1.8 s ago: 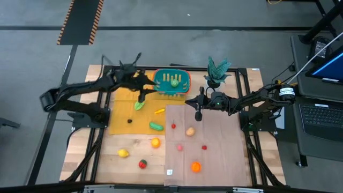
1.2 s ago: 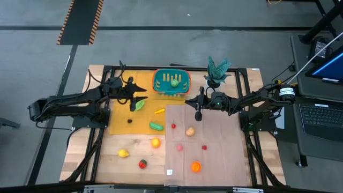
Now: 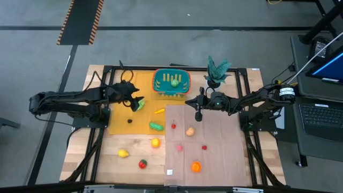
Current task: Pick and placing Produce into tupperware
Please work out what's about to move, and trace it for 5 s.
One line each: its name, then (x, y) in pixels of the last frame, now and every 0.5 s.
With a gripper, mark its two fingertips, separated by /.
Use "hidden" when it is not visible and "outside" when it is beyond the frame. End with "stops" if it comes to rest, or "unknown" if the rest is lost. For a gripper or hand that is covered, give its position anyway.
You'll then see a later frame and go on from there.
robot's left gripper: (140, 91)/(144, 97) (137, 98)/(142, 105) (134, 101)/(140, 107) (136, 101)/(142, 107) (135, 101)/(142, 108) (134, 100)/(142, 108) (136, 101)/(145, 108) stops

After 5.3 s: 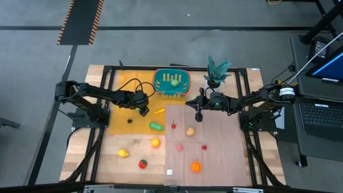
light green leafy vegetable: (139, 105) (139, 105) (139, 104) (139, 103) (139, 97) (141, 96) (146, 101) (148, 102) (151, 97) (154, 92) (161, 80)
robot's left gripper: (137, 100)/(145, 107) (137, 101)/(145, 108) (138, 102)/(144, 107) (141, 101)/(145, 106) (138, 94)/(143, 99) (143, 94)/(146, 100) (149, 99)/(150, 105) (150, 103)/(149, 110) (151, 99)/(150, 107) (156, 90)/(156, 98) (163, 76)/(165, 83)

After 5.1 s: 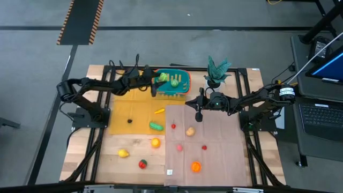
robot's left gripper: (164, 74)/(167, 81) (168, 71)/(170, 77) (169, 74)/(170, 80) (168, 72)/(169, 79) (165, 72)/(166, 78) (168, 76)/(168, 82) (170, 79)/(170, 85) (169, 79)/(169, 86) (168, 77)/(168, 84) (166, 74)/(168, 82) (167, 71)/(168, 79)

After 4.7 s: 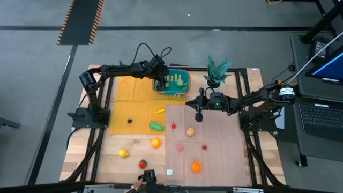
robot's left gripper: (166, 74)/(168, 82) (168, 69)/(169, 77) (162, 76)/(162, 84) (150, 84)/(150, 93) (145, 88)/(145, 96) (145, 92)/(144, 100) stops
robot's right gripper: (185, 104)/(186, 103) (185, 104)/(186, 103) (185, 104)/(185, 103) (185, 103)/(185, 102) (188, 106)/(188, 103) (192, 118)/(192, 108) (201, 129)/(200, 120) (206, 141)/(206, 132) (207, 145)/(207, 137) (205, 148)/(205, 140) (204, 152)/(205, 144)

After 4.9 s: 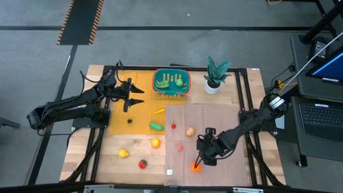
small red strawberry: hidden hidden hidden hidden hidden hidden hidden (200, 135) (196, 128) (192, 120) (189, 110)
robot's left gripper: (145, 93)/(144, 101) (145, 93)/(144, 101) (144, 93)/(144, 101) (144, 93)/(144, 101) (145, 93)/(144, 101) (144, 93)/(144, 101) (144, 93)/(144, 101) (144, 94)/(143, 102) (146, 98)/(144, 107) (145, 103)/(143, 111) (145, 100)/(144, 108)
robot's right gripper: (204, 151)/(204, 143) (205, 152)/(206, 144) (205, 152)/(206, 144) (205, 152)/(205, 144) (205, 151)/(205, 145) (205, 150)/(205, 146) (204, 148)/(205, 145) (202, 137)/(203, 134) (194, 130)/(195, 127) (191, 123)/(191, 120) (189, 110)/(190, 107)

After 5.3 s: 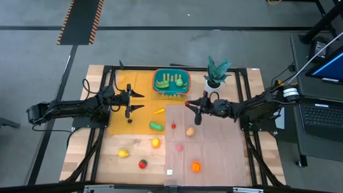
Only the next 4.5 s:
small red strawberry: (187, 103) (182, 93) (180, 86) (178, 79) (174, 77) (174, 76) hidden hidden hidden hidden
robot's right gripper: (185, 105)/(186, 102) (180, 94)/(182, 92) (178, 86)/(180, 84) (177, 80)/(179, 78) (173, 78)/(175, 76) (174, 78)/(175, 75) (174, 80)/(175, 78) (170, 83)/(171, 81) stops

